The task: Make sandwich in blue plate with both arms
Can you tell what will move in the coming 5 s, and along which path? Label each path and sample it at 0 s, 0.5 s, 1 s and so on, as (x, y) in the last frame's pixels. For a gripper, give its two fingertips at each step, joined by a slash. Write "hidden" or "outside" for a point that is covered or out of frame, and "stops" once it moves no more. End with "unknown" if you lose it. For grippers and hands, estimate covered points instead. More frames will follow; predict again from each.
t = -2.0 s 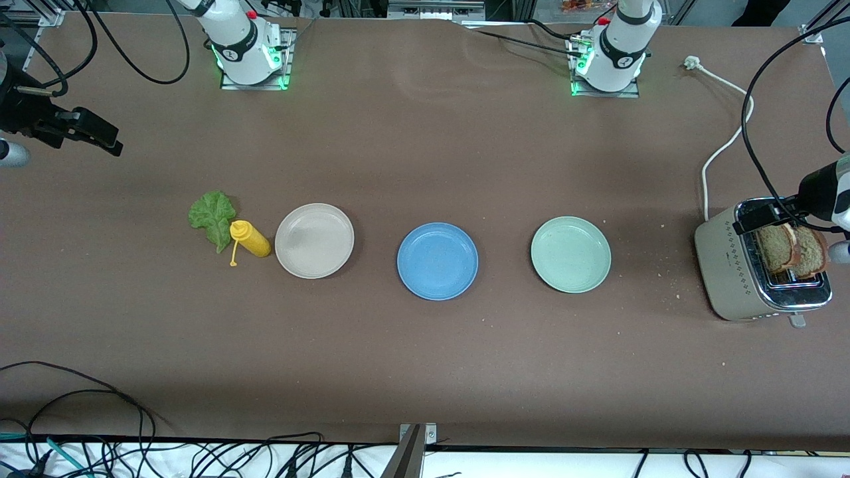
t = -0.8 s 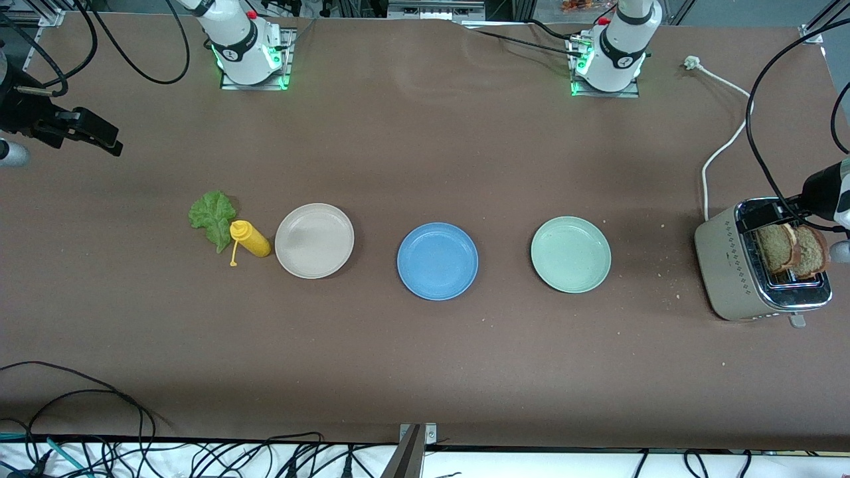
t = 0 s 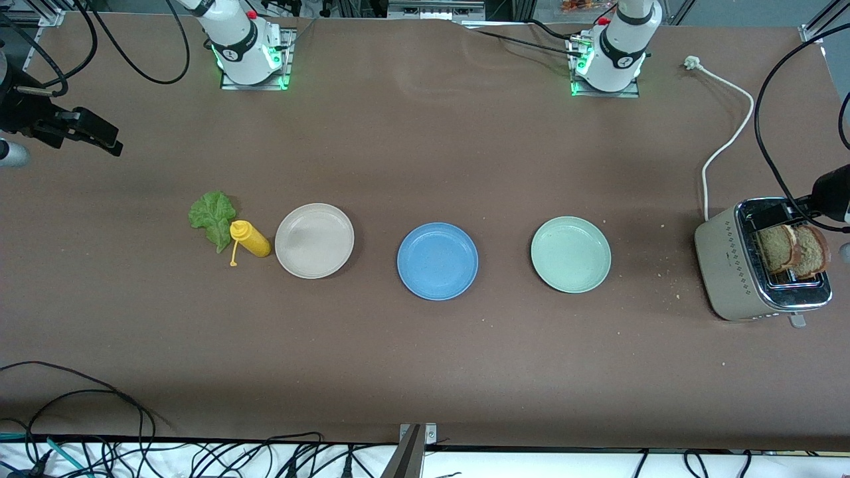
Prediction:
slice of bread: (772, 250) (772, 250) (772, 250) (772, 250) (772, 250) (771, 249) (776, 246) (758, 234) (708, 228) (619, 242) (531, 257)
robot's left gripper: (748, 227)/(794, 216) (760, 226)/(805, 215) (776, 243)/(821, 232) (777, 253)/(818, 245) (768, 253)/(806, 247) (766, 244)/(785, 241) (778, 241)/(784, 240) (813, 210)/(817, 209) (714, 218)/(717, 216) (607, 252)/(610, 250) (519, 264)/(521, 262)

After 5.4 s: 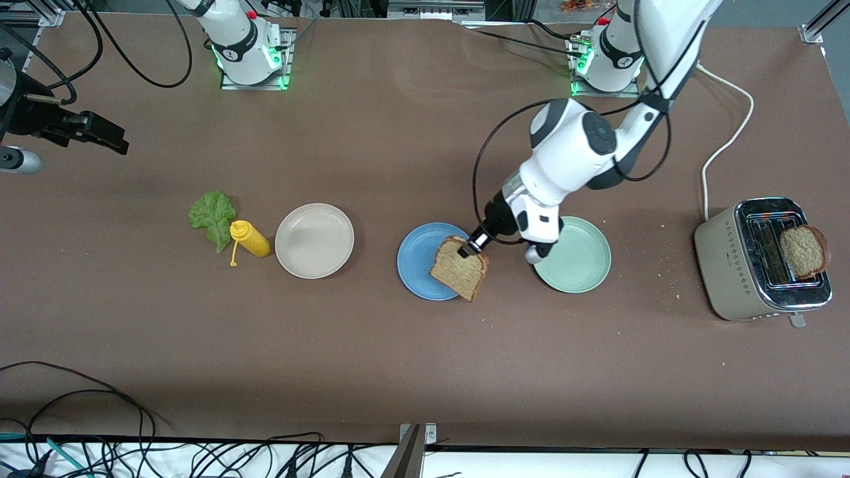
slice of bread: (460, 268) (442, 262) (436, 263) (431, 267) (430, 268) (433, 270) stops
robot's left gripper: (460, 254)/(462, 252) (441, 248)/(443, 246) (435, 250)/(437, 248) (429, 253)/(431, 251) (430, 255)/(432, 253) (433, 261)/(442, 252) (437, 253)/(463, 236) (472, 250)/(500, 231) (579, 253)/(610, 230) (688, 245)/(727, 223) (719, 236)/(766, 223)

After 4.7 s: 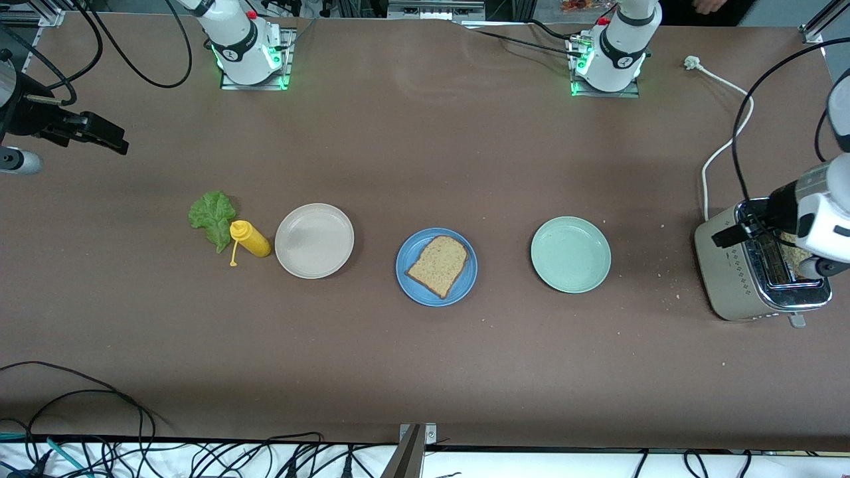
robot's left gripper: (715, 240)/(758, 221) (721, 234)/(768, 223) (735, 229)/(785, 222) (734, 228)/(787, 224) (733, 226)/(787, 224) stops
robot's right gripper: (70, 142)/(123, 149) (69, 142)/(123, 149) (69, 142)/(123, 149) (69, 142)/(123, 149) (70, 142)/(124, 149) (91, 144)/(143, 151) (116, 178)/(161, 186) (165, 196)/(201, 202) (183, 205)/(215, 211) (186, 204)/(217, 211) (193, 210)/(207, 213)

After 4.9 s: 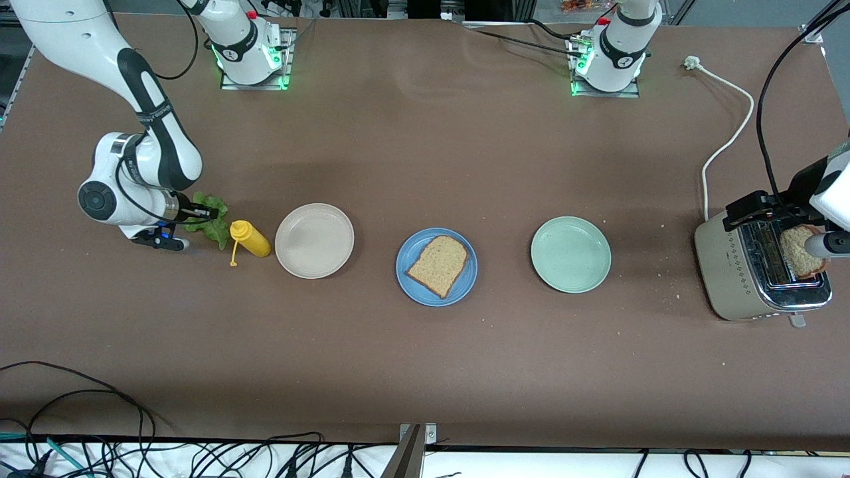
green lettuce leaf: (207, 218) (195, 228) (187, 223) (178, 217) (265, 211) (358, 218) (405, 251) (425, 263) stops
robot's right gripper: (192, 209)/(211, 213) (187, 214)/(191, 215) (163, 213)/(168, 214) (167, 198)/(173, 200) (247, 196)/(252, 198) (359, 193)/(364, 195) (409, 240)/(413, 243) (434, 245)/(438, 250) (430, 234)/(448, 257) (345, 209)/(379, 232) (229, 210)/(275, 218)

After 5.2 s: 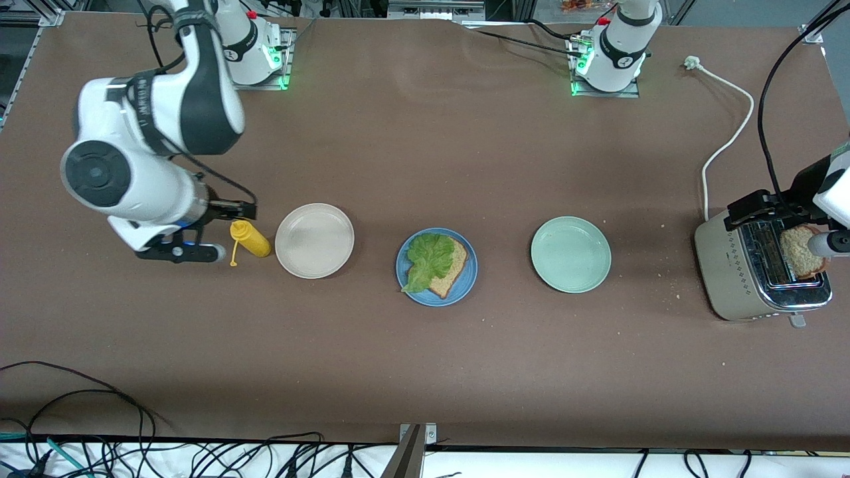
yellow mustard bottle: (250, 239) (250, 239) (250, 239) (250, 239) (250, 239) (250, 239) (250, 239) (250, 239) (249, 243) (242, 246) (223, 252)
robot's right gripper: (200, 212)/(247, 216) (135, 217)/(180, 210) (131, 237)/(165, 220) (173, 253)/(192, 227) (205, 250)/(212, 218) (227, 251)/(229, 216) (241, 256)/(241, 220) (255, 256)/(253, 221) (259, 248)/(258, 234) (252, 247)/(251, 240) (232, 253)/(231, 248)

